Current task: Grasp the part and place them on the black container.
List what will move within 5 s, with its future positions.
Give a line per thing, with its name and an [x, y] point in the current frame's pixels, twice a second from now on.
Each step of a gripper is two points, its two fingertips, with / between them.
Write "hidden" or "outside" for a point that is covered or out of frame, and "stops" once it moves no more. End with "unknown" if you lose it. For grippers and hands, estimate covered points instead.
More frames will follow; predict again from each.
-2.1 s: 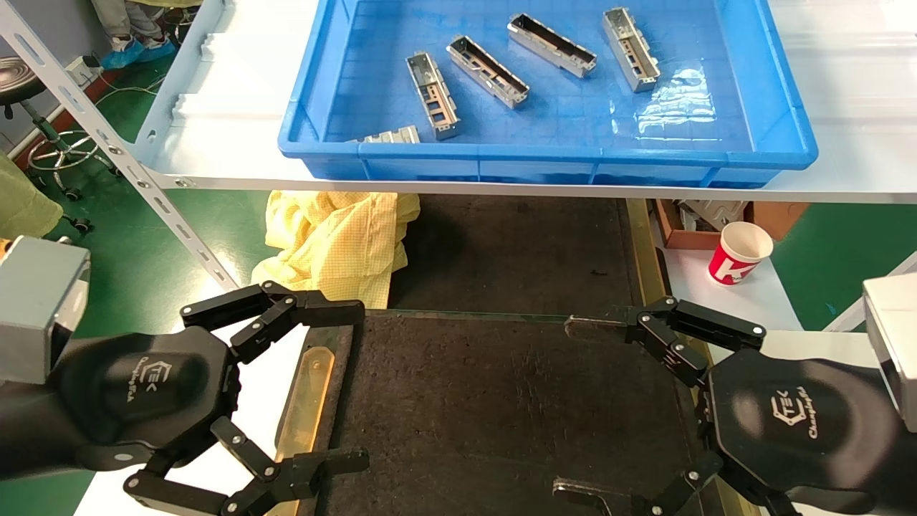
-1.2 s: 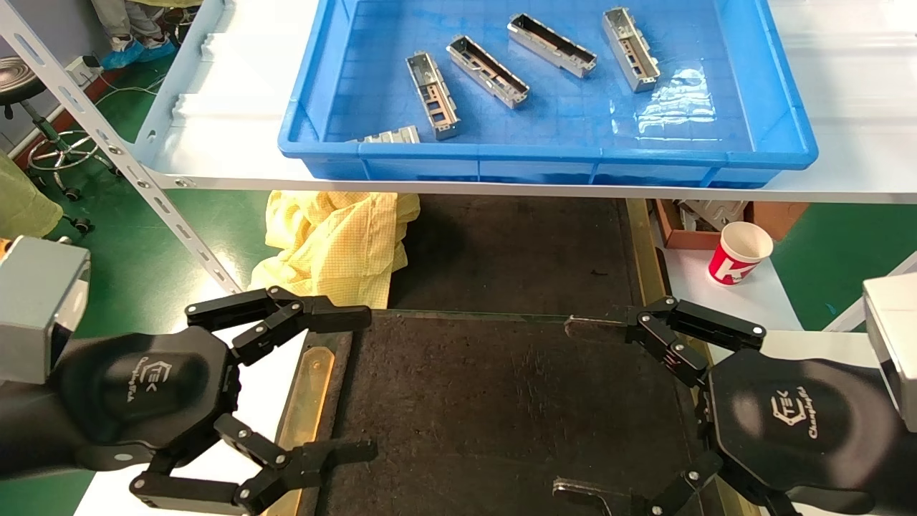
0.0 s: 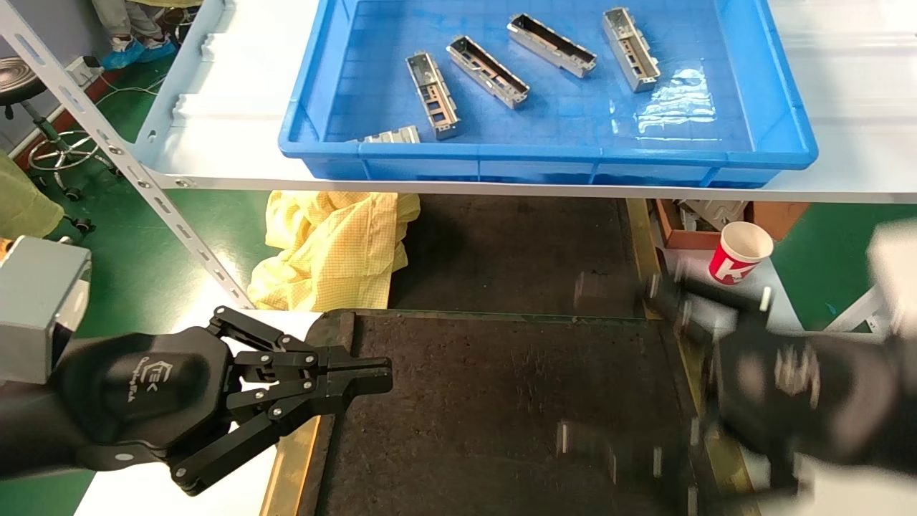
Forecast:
rectangular metal part: [630, 49] [630, 49] [630, 49] [630, 49] [630, 49] [630, 49] [623, 50] [600, 83] [572, 127] [543, 172] [509, 306]
robot's left gripper: [352, 373]/[351, 358] [352, 368]/[352, 362] [352, 368]/[352, 362] [352, 368]/[352, 362] [352, 368]/[352, 362] [352, 368]/[352, 362] [352, 368]/[352, 362] [352, 369]/[352, 362] [350, 382]/[350, 350] [342, 407]/[342, 329] [329, 427]/[332, 315]
robot's right gripper: [595, 331]/[613, 231] [655, 72]/[698, 28] [634, 55]/[679, 23] [616, 63]/[662, 39] [610, 75]/[657, 53] [608, 73]/[649, 55] [613, 70]/[637, 59] [629, 28]/[642, 21] [618, 25]/[628, 14] [581, 175]/[585, 158] [534, 328]/[536, 309]

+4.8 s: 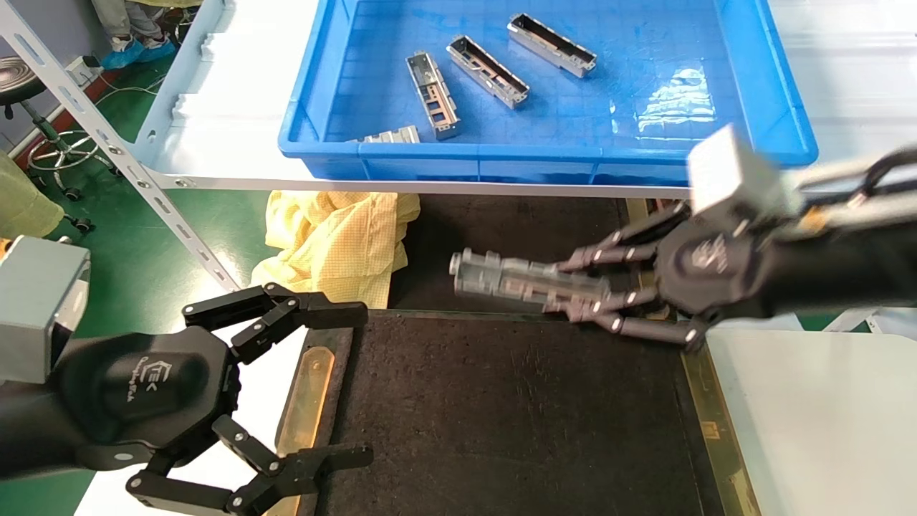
rectangular metal part: [527, 281] [471, 357] [421, 376] [396, 390] [391, 400] stops
robot's right gripper: [552, 294]/[554, 275] [490, 362]/[491, 345] [436, 386]/[438, 370] [408, 401]/[410, 386] [405, 412]/[407, 397] [401, 413]/[403, 398] [394, 409]/[396, 389] [377, 400]/[383, 358] [378, 403]/[388, 340] [391, 394]/[409, 324] [435, 382]/[456, 306]

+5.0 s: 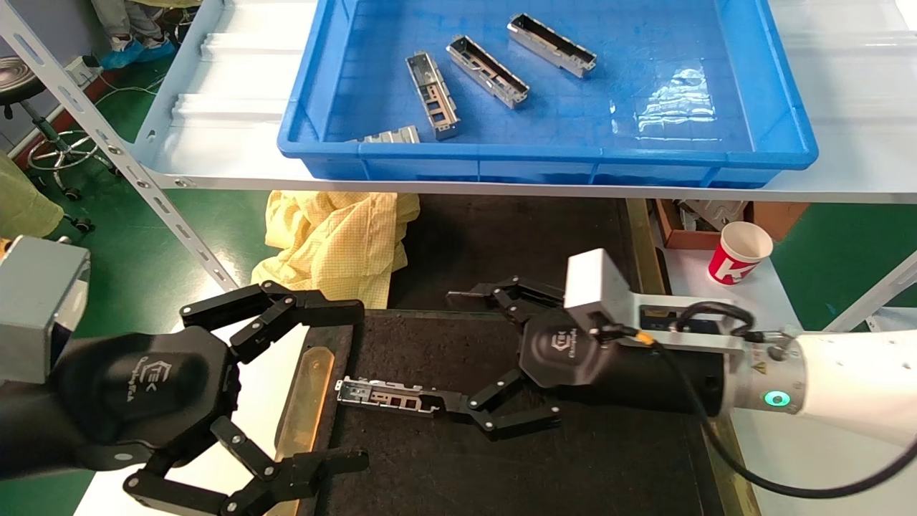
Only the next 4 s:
robot's right gripper: [435, 382]/[456, 306] [502, 395]/[519, 303] [573, 456]/[580, 334] [586, 473]/[591, 342] [581, 466]/[587, 339] stops

